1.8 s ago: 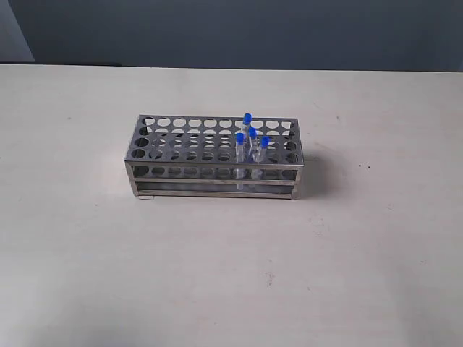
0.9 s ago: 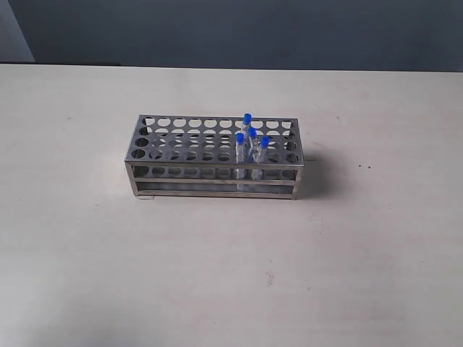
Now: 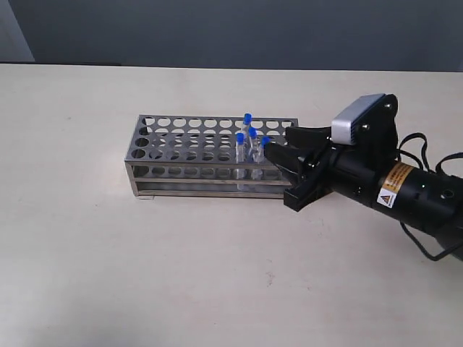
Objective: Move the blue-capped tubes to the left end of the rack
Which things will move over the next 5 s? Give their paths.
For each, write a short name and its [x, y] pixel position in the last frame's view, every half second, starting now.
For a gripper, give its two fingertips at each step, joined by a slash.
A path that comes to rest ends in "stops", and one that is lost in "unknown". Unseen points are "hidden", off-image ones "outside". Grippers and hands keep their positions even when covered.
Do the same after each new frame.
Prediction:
blue-capped test tube: [260, 158] [260, 158] [260, 158] [260, 158] [254, 63] [150, 69] [143, 96] [146, 118] [152, 128] stops
robot's right gripper: [265, 148]/[287, 132] [260, 138]/[282, 123] [254, 149]/[274, 135] [256, 147]/[263, 142] [247, 42]/[255, 35] [138, 51]/[145, 43] [130, 81]/[137, 75] [135, 102]/[142, 96] [139, 70]/[159, 58] [215, 49]/[238, 35] [222, 127]/[241, 113]

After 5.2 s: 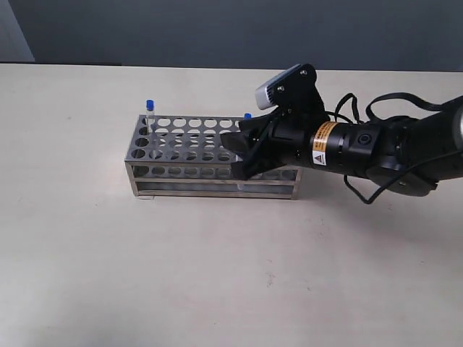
blue-capped test tube: [240, 161] [240, 161] [240, 161] [240, 161] [239, 161] [239, 161] [239, 156] [238, 142] [200, 104] [163, 82] [154, 101]
robot's right gripper: [222, 139]/[241, 126] [226, 133]/[245, 120] [221, 139]/[240, 126] [221, 139]/[239, 126] [229, 152]/[247, 138] [227, 149]/[245, 136] [225, 154]/[242, 141] [230, 142]/[237, 137] [202, 66]/[210, 60] [135, 75]/[143, 67] [127, 88]/[134, 81]

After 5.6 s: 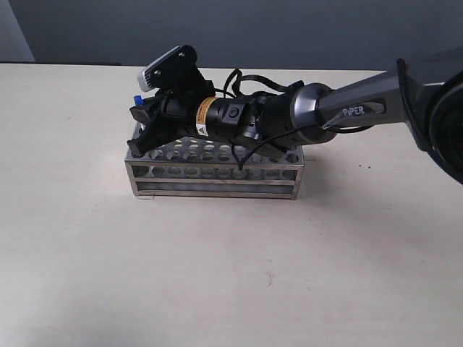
blue-capped test tube: [144, 124] [146, 130] [149, 136] [149, 136] [149, 136] [149, 136] hidden hidden hidden [149, 136] [149, 136]
blue-capped test tube: [256, 150] [256, 150] [256, 150] [258, 143] [260, 136] [214, 79] [157, 95] [140, 124] [143, 138] [147, 146] [148, 149]
robot's right gripper: [134, 112]/[143, 106] [156, 50]/[172, 39] [244, 103]/[259, 94] [244, 126]/[259, 118] [251, 121]/[258, 117] [216, 50]/[224, 45] [130, 75]/[138, 69] [122, 104]/[129, 98] [131, 131]/[142, 122] [144, 55]/[166, 41] [237, 89]/[257, 79]

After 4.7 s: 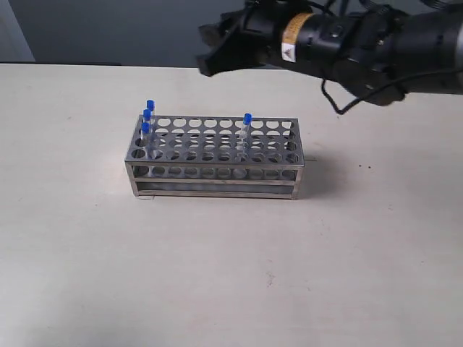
blue-capped test tube: [244, 136] [244, 136] [244, 136] [243, 135] [238, 87] [193, 103] [137, 137] [140, 155] [143, 158] stops
robot's right gripper: [203, 35]/[225, 23] [234, 101]/[253, 92] [237, 116]/[255, 108] [239, 116]/[246, 113] [239, 57]/[247, 53] [130, 67]/[139, 61] [124, 119]/[131, 113] [120, 139]/[138, 124] [174, 7]/[174, 6] [391, 20]/[392, 19] outside

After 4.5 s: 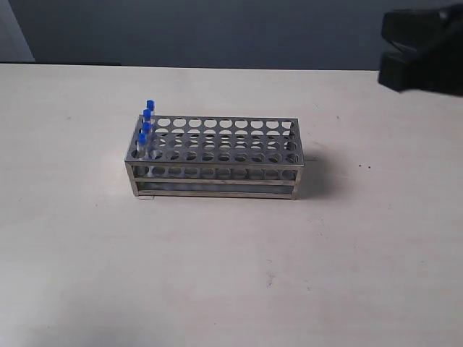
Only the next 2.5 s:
robot's right gripper: [391, 20]/[392, 19] outside outside outside outside outside

